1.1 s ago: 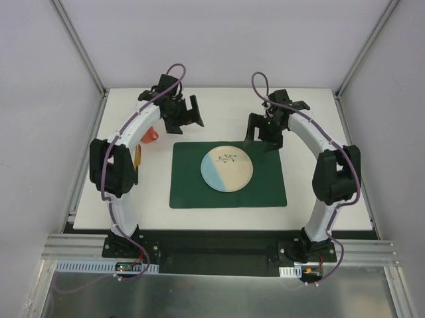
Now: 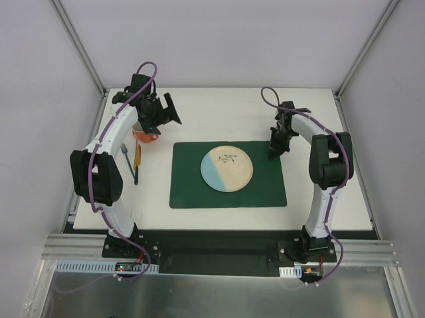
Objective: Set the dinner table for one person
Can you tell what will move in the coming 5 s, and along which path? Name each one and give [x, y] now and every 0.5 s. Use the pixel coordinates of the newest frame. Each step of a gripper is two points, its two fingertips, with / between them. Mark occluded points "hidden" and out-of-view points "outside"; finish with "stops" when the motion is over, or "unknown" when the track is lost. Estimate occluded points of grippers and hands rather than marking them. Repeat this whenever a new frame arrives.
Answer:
robot's left gripper: [161, 132]/[181, 122] [161, 131]/[181, 121] [161, 132]/[181, 121] [161, 132]/[181, 121] [162, 133]/[182, 123] [162, 133]/[182, 123] [163, 129]/[183, 119] [164, 132]/[183, 122] [154, 126]/[173, 115] [144, 124]/[163, 112] [156, 128]/[174, 117]
robot's right gripper: [270, 158]/[270, 158] [269, 163]/[269, 163] [269, 163]/[269, 163] [269, 161]/[269, 161] [270, 158]/[270, 158] [269, 156]/[271, 156] [270, 149]/[270, 149] [272, 162]/[272, 162] [265, 157]/[277, 161] [261, 155]/[281, 160] [257, 155]/[277, 160]

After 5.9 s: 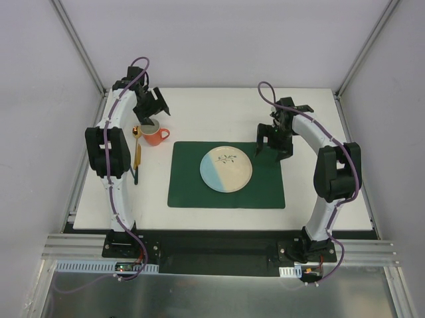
orange mug: [153, 133] [154, 131] [163, 127] [172, 127] stops
robot's left gripper: [154, 123]/[169, 114] [161, 120]/[162, 120] [168, 116]/[169, 116] [180, 119]/[181, 119] [181, 120]/[184, 118] [176, 127]/[185, 122] [178, 125]/[188, 120] [182, 125]/[193, 120] [178, 119]/[190, 114] [157, 104]/[174, 98] [142, 122]/[159, 115]
robot's right gripper: [256, 155]/[276, 160] [255, 156]/[276, 161] [253, 157]/[273, 162] [252, 157]/[273, 161] [253, 157]/[273, 161] [253, 157]/[273, 161] [253, 157]/[273, 161] [252, 157]/[273, 161] [252, 159]/[272, 163] [252, 158]/[272, 162] [251, 141]/[271, 145]

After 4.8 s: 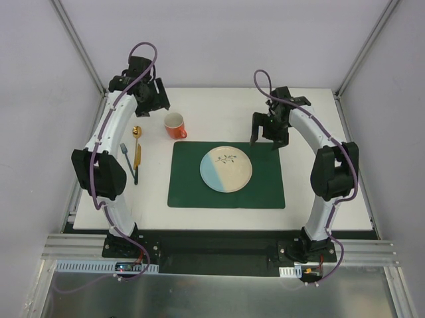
gold knife with dark handle: [137, 164] [137, 164] [137, 164] [137, 164] [137, 164] [137, 164] [137, 164] [137, 164] [149, 163] [153, 163] [153, 163]
robot's left gripper: [149, 114]/[167, 108] [124, 124]/[142, 115] [124, 134]/[140, 125] [131, 144]/[145, 135] [133, 136]/[140, 133] [135, 138]/[139, 136] [131, 135]/[142, 129] [128, 136]/[142, 130] [135, 133]/[138, 132] [134, 134]/[139, 131] [134, 122]/[139, 119]
robot's right gripper: [251, 145]/[271, 149] [251, 153]/[272, 157] [250, 149]/[270, 154] [249, 150]/[269, 155] [250, 152]/[270, 156] [250, 153]/[271, 157] [250, 153]/[271, 157] [251, 153]/[272, 158] [252, 154]/[272, 158] [250, 153]/[270, 158] [247, 153]/[267, 157]

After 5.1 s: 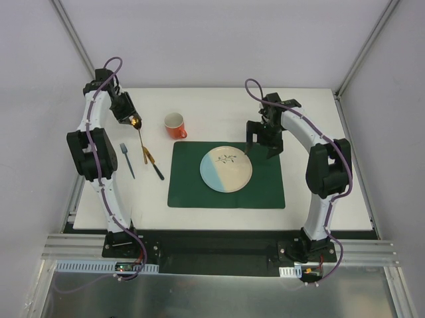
gold spoon: [141, 138] [155, 158] [173, 162] [194, 167] [206, 170] [216, 172] stops
robot's left gripper: [134, 122]/[139, 119] [150, 141]/[156, 139] [170, 143]/[176, 141] [199, 151]/[206, 149] [214, 156]/[221, 155] [213, 153]/[226, 152] [201, 137]/[217, 134] [128, 165]/[146, 158] [138, 180]/[155, 174] [143, 177]/[159, 170] [142, 176]/[159, 170]
robot's right gripper: [246, 153]/[267, 157] [245, 154]/[266, 158] [249, 156]/[270, 160] [253, 161]/[275, 165] [254, 163]/[276, 166] [256, 169]/[278, 172] [243, 176]/[266, 177] [214, 169]/[237, 165] [214, 173]/[226, 171] [215, 172]/[220, 171] [218, 172]/[218, 172]

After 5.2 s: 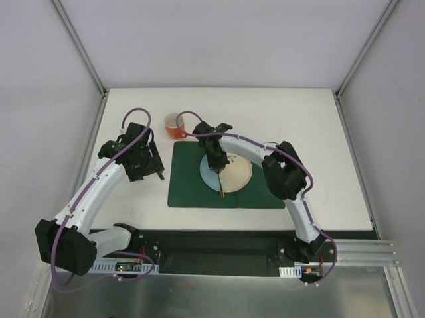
gold spoon: [219, 174] [232, 174] [252, 177] [261, 180] [258, 183] [256, 186] [255, 186] [254, 185] stops
robot's left gripper: [143, 177]/[160, 171] [144, 174]/[161, 169] [147, 173]/[163, 168] [147, 171]/[164, 167] [147, 172]/[164, 167] [147, 172]/[164, 167] [147, 172]/[164, 168] [147, 172]/[164, 168] [148, 172]/[165, 168] [161, 181]/[175, 178] [176, 185]/[177, 185]
robot's right gripper: [219, 171]/[219, 171] [229, 165]/[229, 165] [256, 172]/[256, 172] [264, 174]/[264, 174] [260, 177]/[260, 177] [257, 181]/[257, 181] [255, 179]/[255, 179] [252, 181]/[262, 180] [248, 175]/[265, 174] [252, 173]/[262, 173] [251, 181]/[260, 181]

